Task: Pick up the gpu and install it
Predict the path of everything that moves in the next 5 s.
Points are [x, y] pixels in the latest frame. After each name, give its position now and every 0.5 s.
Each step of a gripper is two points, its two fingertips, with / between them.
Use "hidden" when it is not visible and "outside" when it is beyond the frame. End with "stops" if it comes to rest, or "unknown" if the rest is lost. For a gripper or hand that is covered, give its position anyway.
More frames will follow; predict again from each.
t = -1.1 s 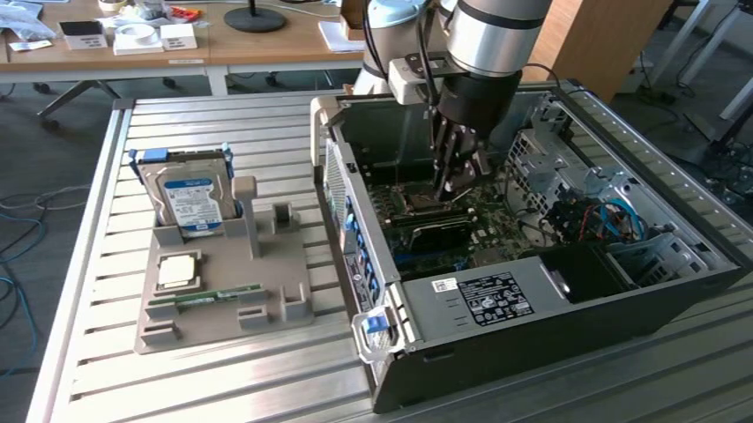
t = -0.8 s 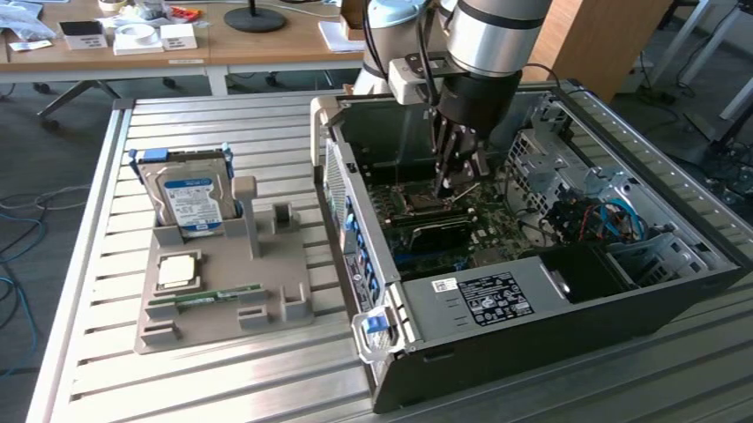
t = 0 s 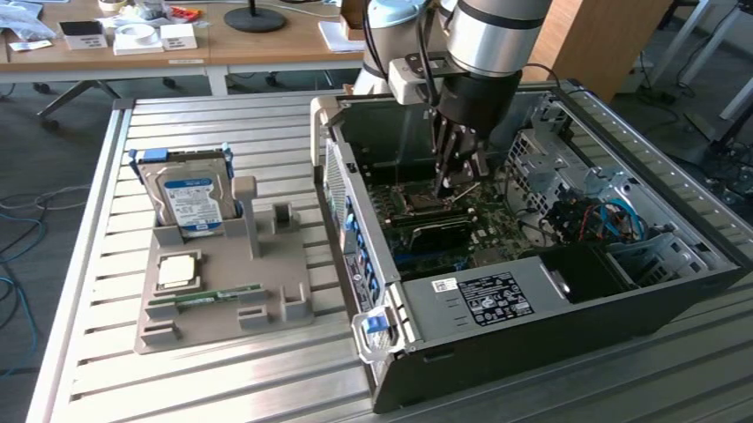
gripper: [442, 193]/[442, 193] [441, 197]/[441, 198] [439, 202]/[439, 202] [439, 202]/[439, 203] [437, 203]/[437, 203] [435, 207]/[435, 207] [434, 211]/[434, 212] [433, 212]/[433, 212] stops

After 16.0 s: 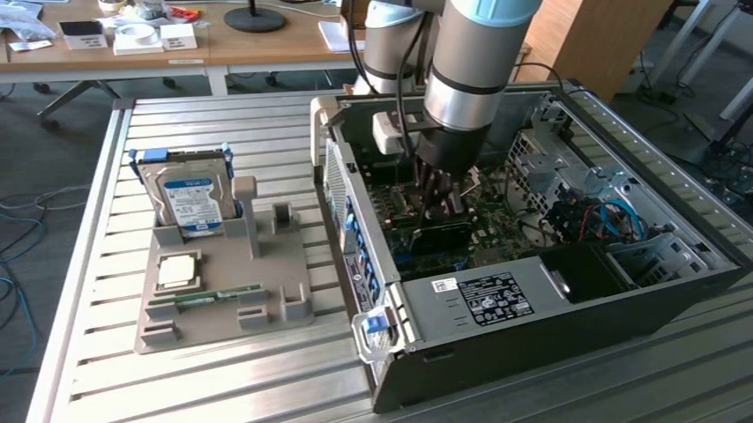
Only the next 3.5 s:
gripper: [426, 222]/[426, 222] [427, 218]/[427, 219] [428, 213]/[428, 213] [430, 206]/[431, 206] [432, 200]/[432, 200] [434, 193]/[434, 193] [436, 187]/[436, 187] [436, 187]/[436, 187]

